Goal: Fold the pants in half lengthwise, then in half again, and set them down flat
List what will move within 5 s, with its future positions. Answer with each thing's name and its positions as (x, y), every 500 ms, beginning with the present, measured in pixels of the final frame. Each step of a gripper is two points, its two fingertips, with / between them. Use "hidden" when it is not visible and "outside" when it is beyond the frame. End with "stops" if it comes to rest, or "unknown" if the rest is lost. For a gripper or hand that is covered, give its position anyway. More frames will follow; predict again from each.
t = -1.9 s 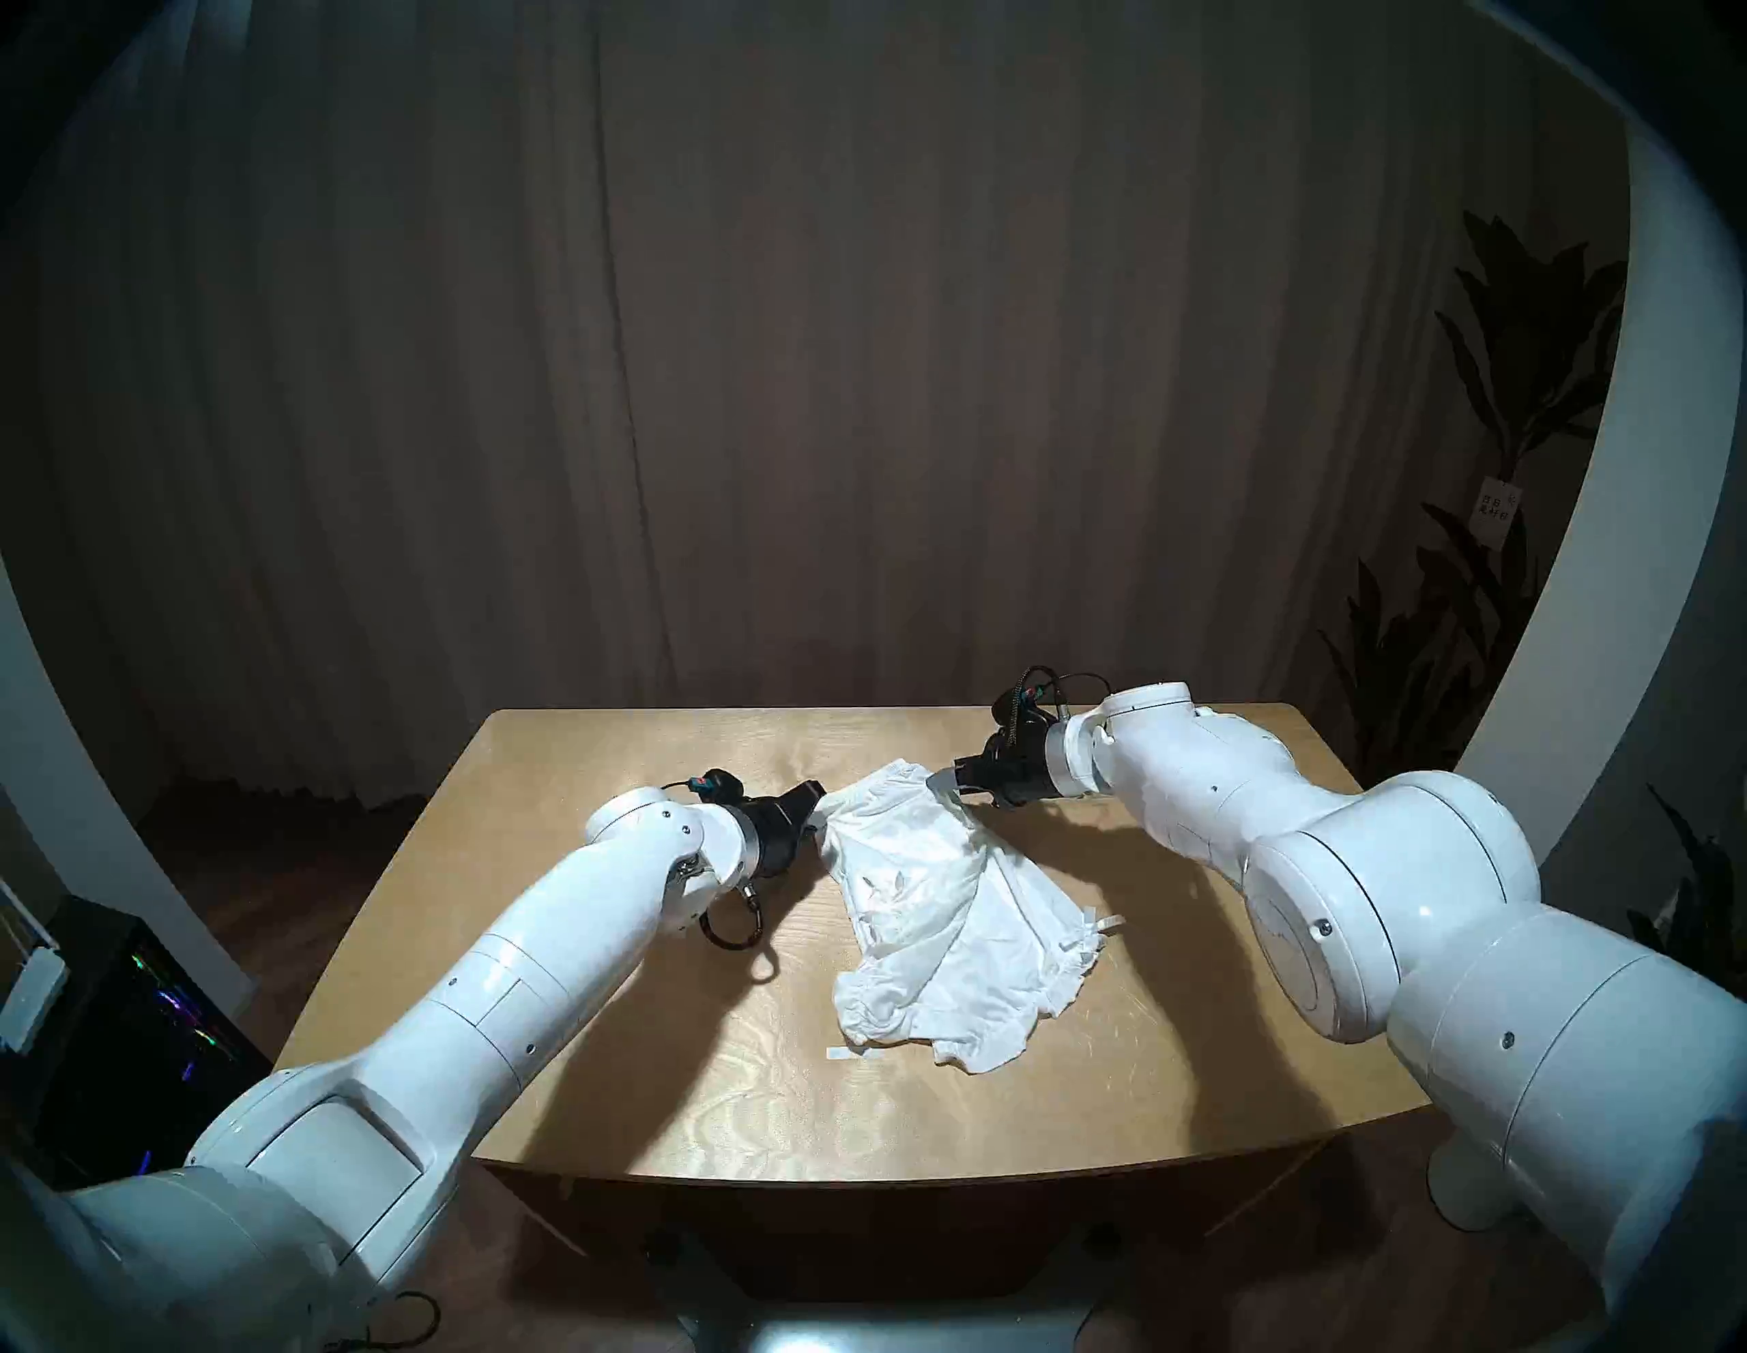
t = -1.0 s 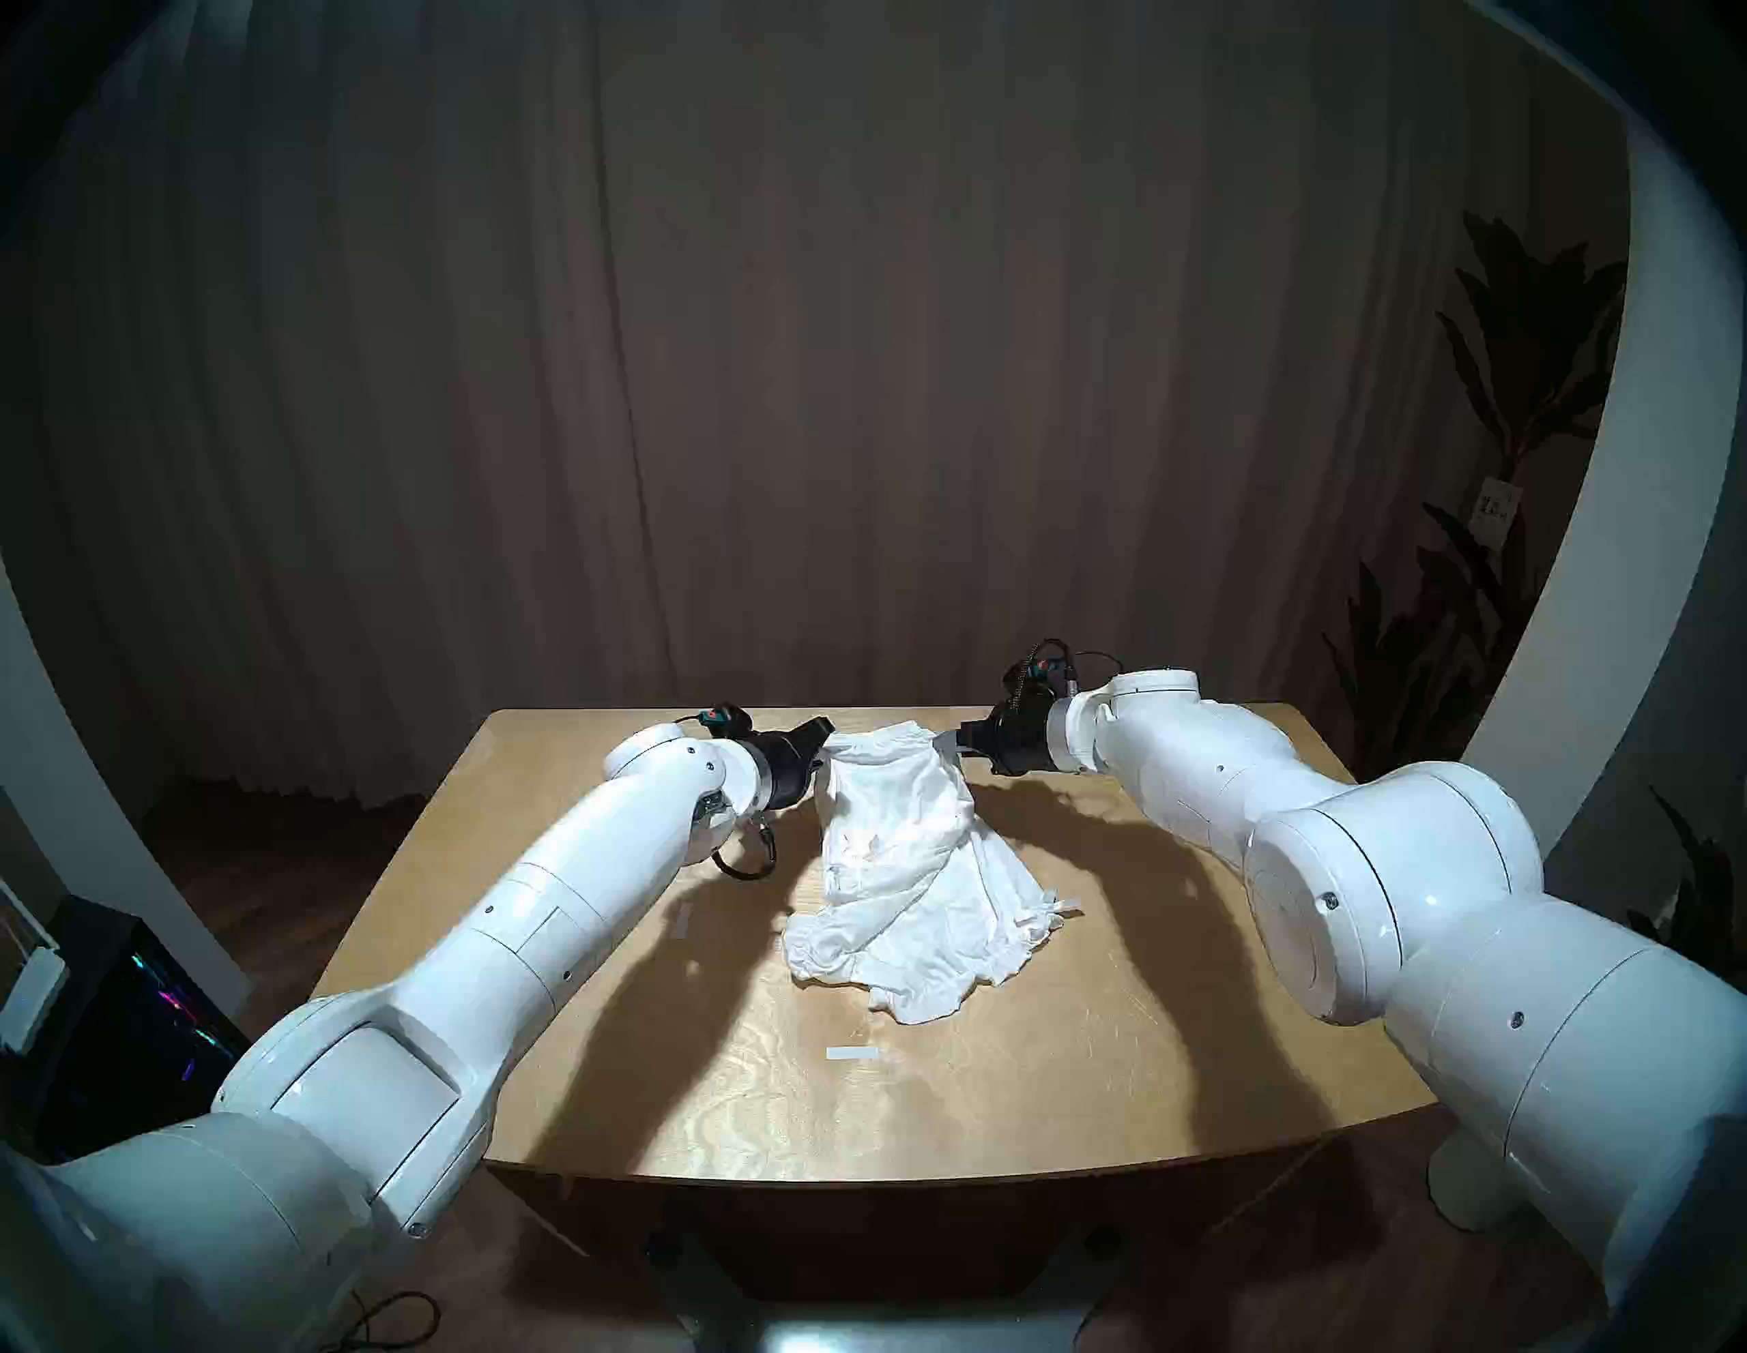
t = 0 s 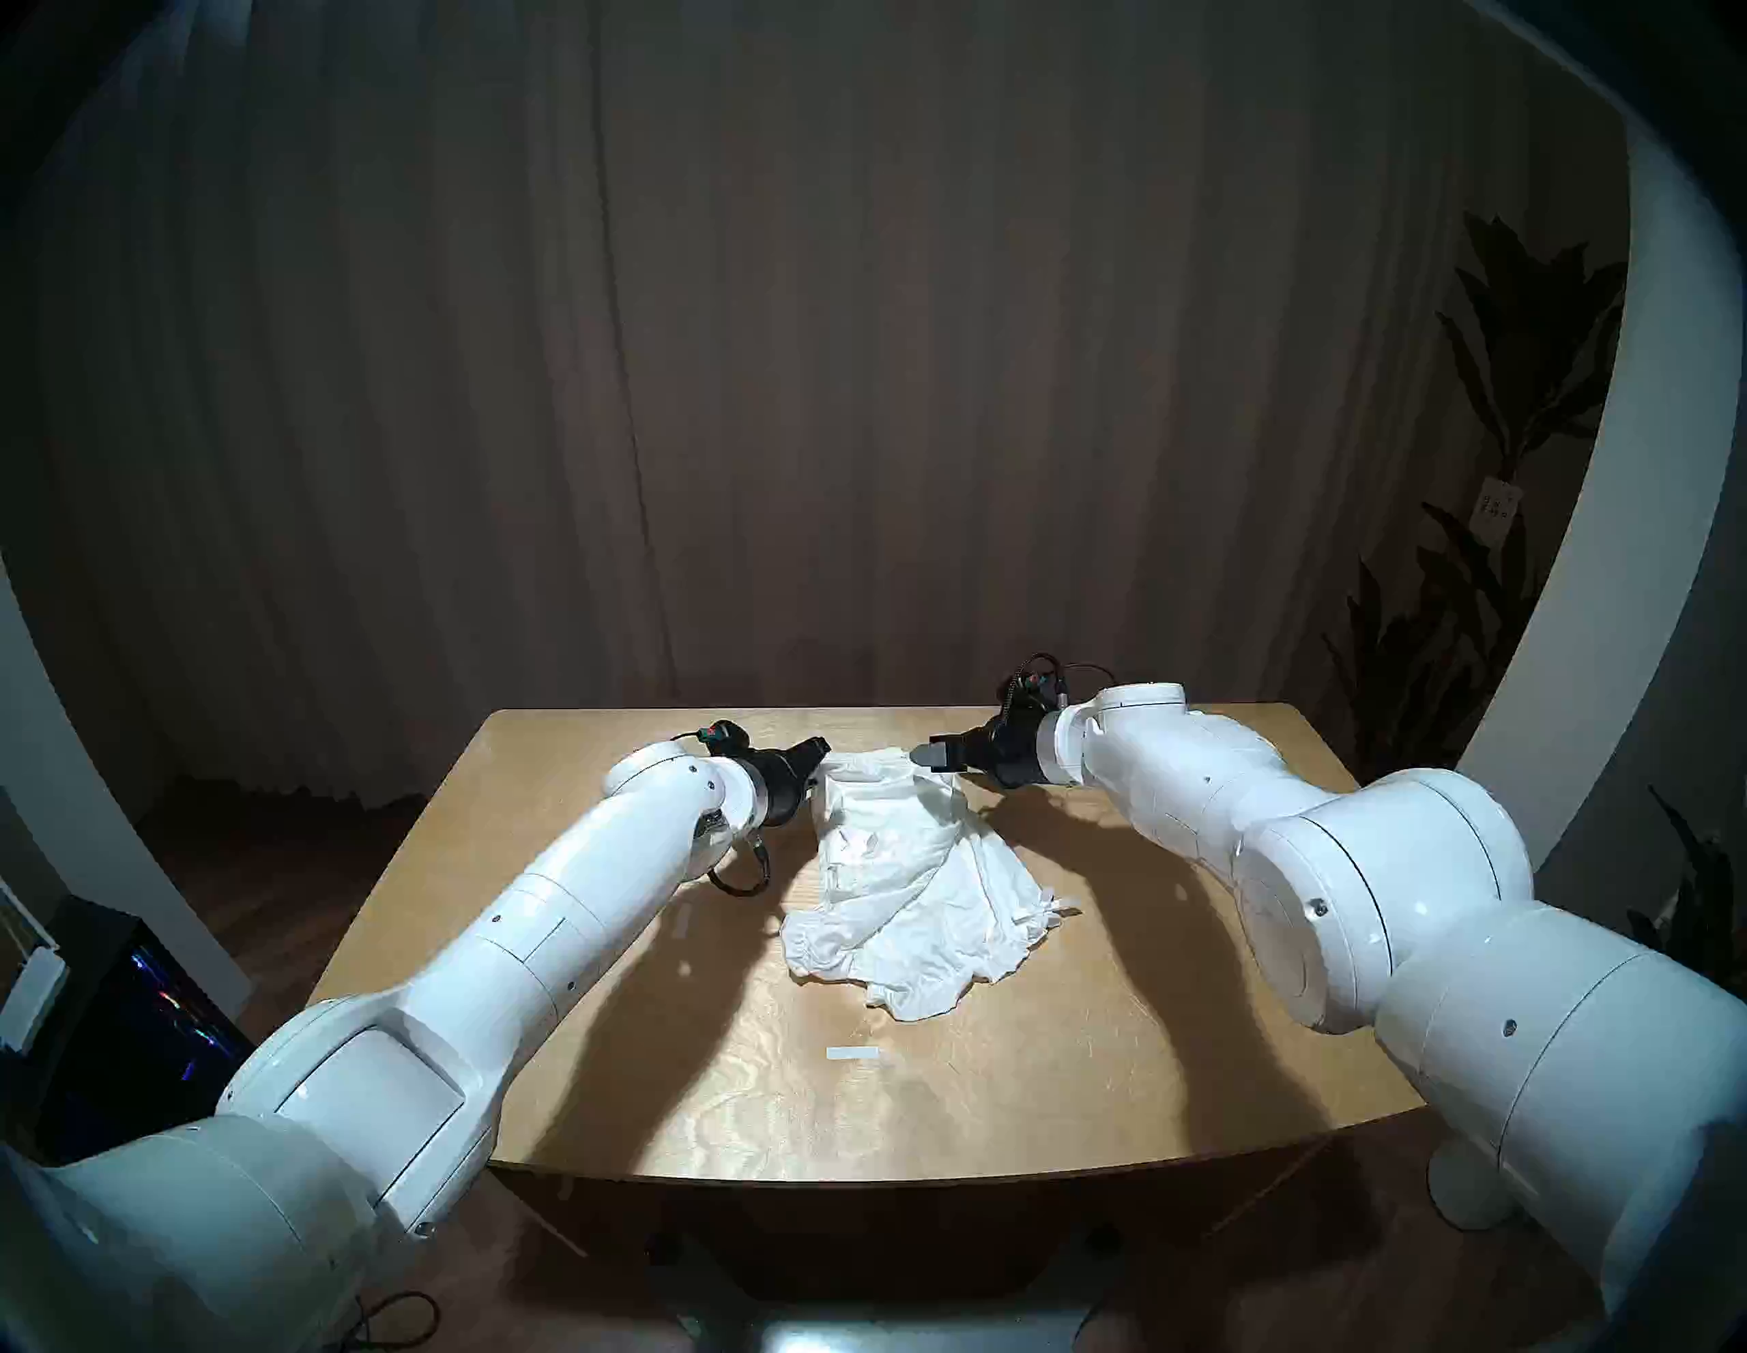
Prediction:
robot's left gripper: (822, 776)/(823, 775) (820, 779)/(822, 778) (821, 780)/(822, 779) (818, 785)/(819, 784) (810, 788)/(812, 787) (808, 790)/(809, 789) (827, 770)/(829, 769) (843, 788)/(844, 787) (822, 781)/(823, 780) (821, 810)/(822, 809) (822, 843)/(823, 842)
robot's right gripper: (937, 756)/(928, 756) (949, 761)/(902, 761) (939, 781)/(890, 781) (927, 779)/(877, 779) (908, 781)/(862, 780) (883, 786)/(881, 786) (907, 763)/(905, 762) (903, 753)/(902, 753) (913, 764)/(912, 764) (928, 802)/(927, 802) (943, 829)/(942, 829)

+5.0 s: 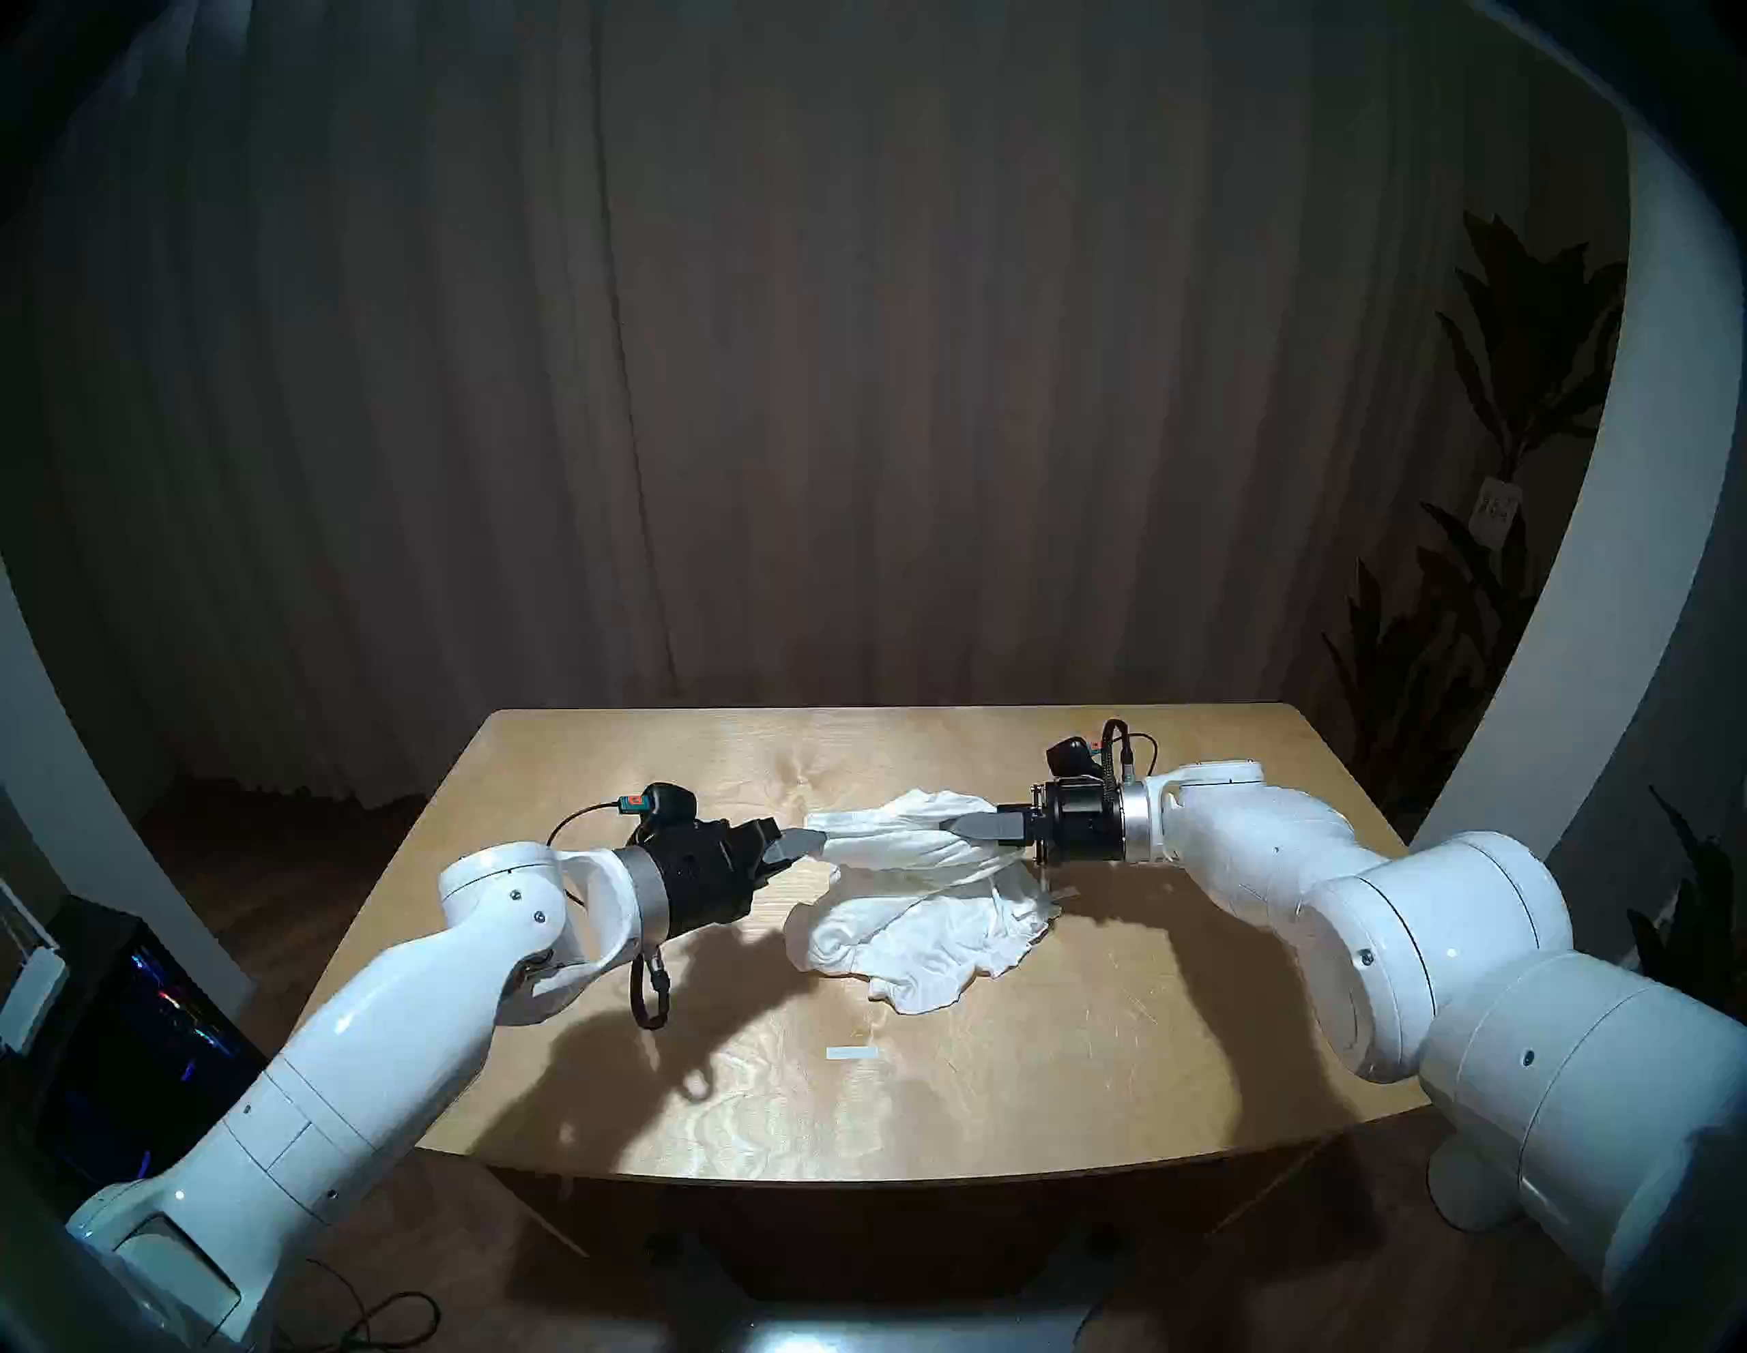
robot's left gripper: (822, 843)/(823, 842) (796, 896)/(797, 895) (785, 914)/(786, 913) (784, 931)/(785, 930) (767, 935)/(773, 931) (761, 936)/(787, 919) (767, 929)/(778, 923) (692, 877)/(707, 869) (634, 852)/(639, 849) stops
robot's right gripper: (943, 829)/(942, 829) (944, 859)/(944, 859) (950, 867)/(950, 868) (957, 897)/(957, 899) (972, 881)/(965, 903) (1000, 846)/(994, 870) (962, 793)/(960, 817) (903, 855)/(895, 873) (919, 837)/(900, 848) (923, 865)/(904, 872) (911, 862)/(892, 865)

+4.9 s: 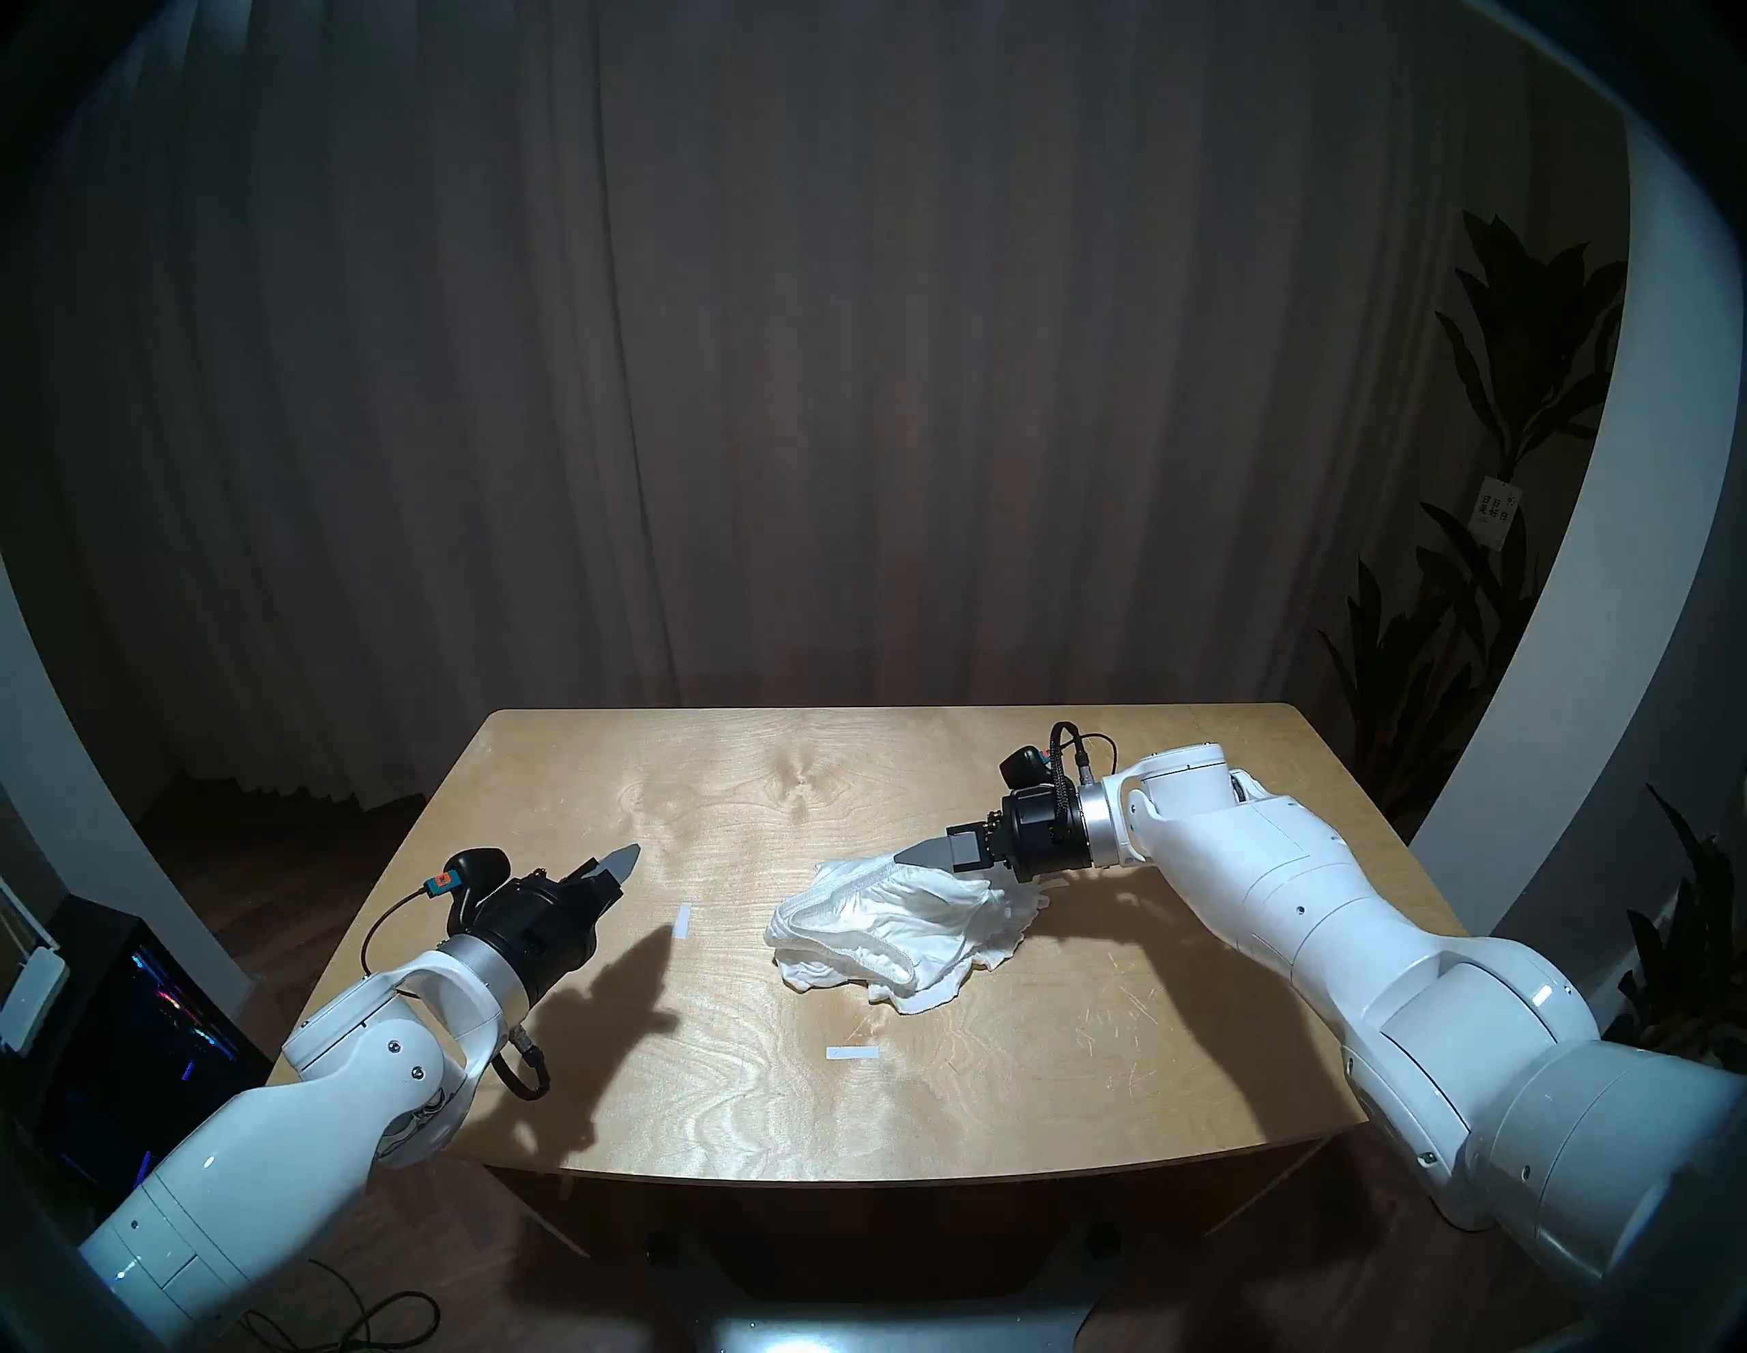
robot's left gripper: (636, 853)/(641, 850) (629, 847)/(634, 843) (624, 854)/(628, 851) (632, 860)/(635, 857) (640, 867)/(643, 864) (660, 861)/(663, 859) (636, 793)/(649, 789) (588, 763)/(633, 750) (540, 757)/(609, 742) (520, 759)/(593, 750) (529, 771)/(604, 767)
robot's right gripper: (914, 858)/(895, 862) (888, 877)/(871, 882) (864, 881)/(864, 882) (889, 938)/(888, 939) (902, 962)/(889, 982) (942, 951)/(935, 973) (1021, 788)/(1013, 814) (1032, 746)/(1007, 774) (1042, 747)/(1003, 770) (1070, 736)/(1021, 751) (1088, 717)/(1032, 722)

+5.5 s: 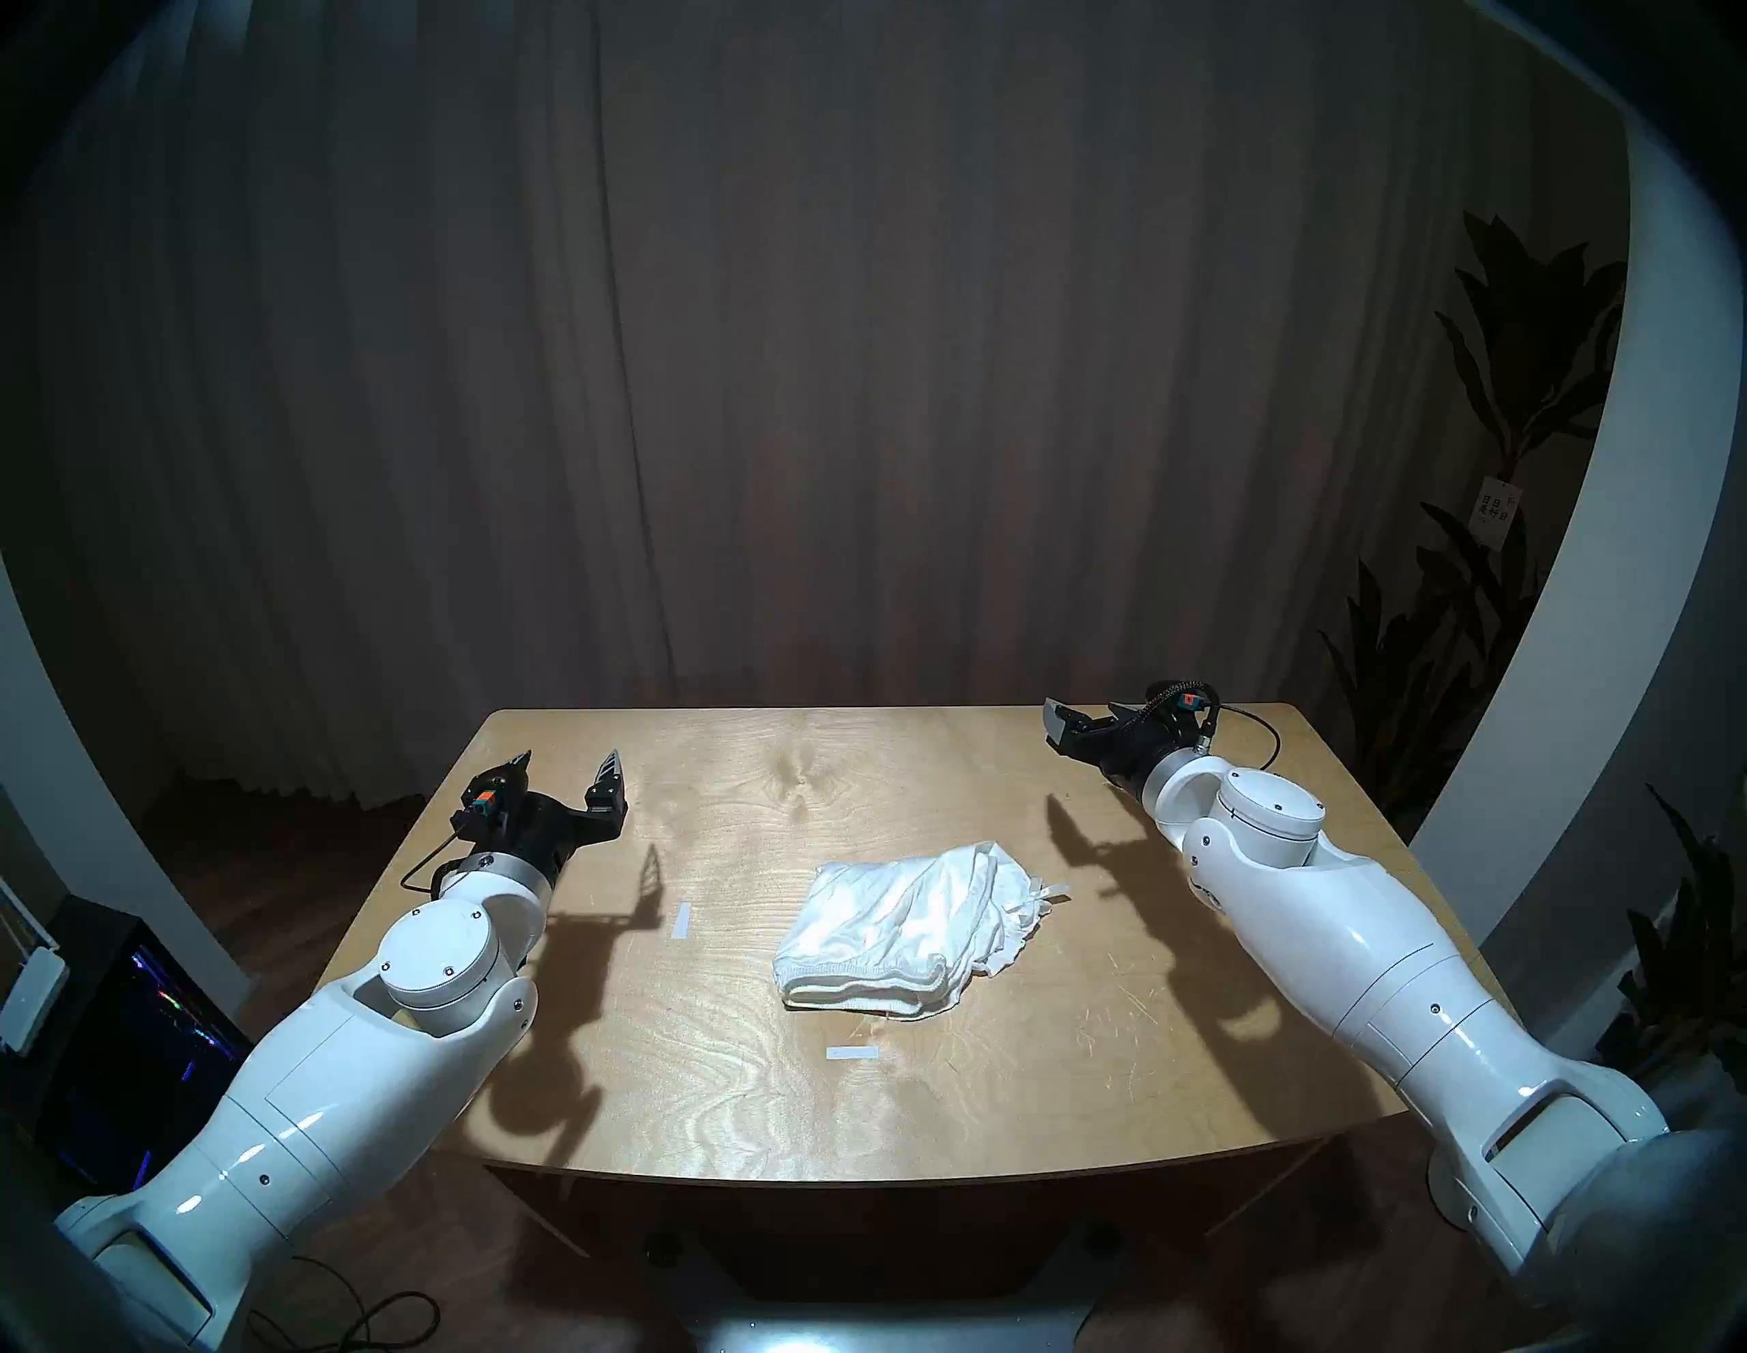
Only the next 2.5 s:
robot's left gripper: (535, 755)/(612, 755) (535, 729)/(613, 732) (541, 708)/(614, 718) (555, 697)/(622, 707) (565, 693)/(632, 704) (572, 691)/(639, 702)
robot's right gripper: (1107, 704)/(1047, 699) (1136, 704)/(1073, 686) (1161, 682)/(1095, 655) (1119, 683)/(1052, 664) (1092, 678)/(1032, 662) (1098, 673)/(1037, 668)

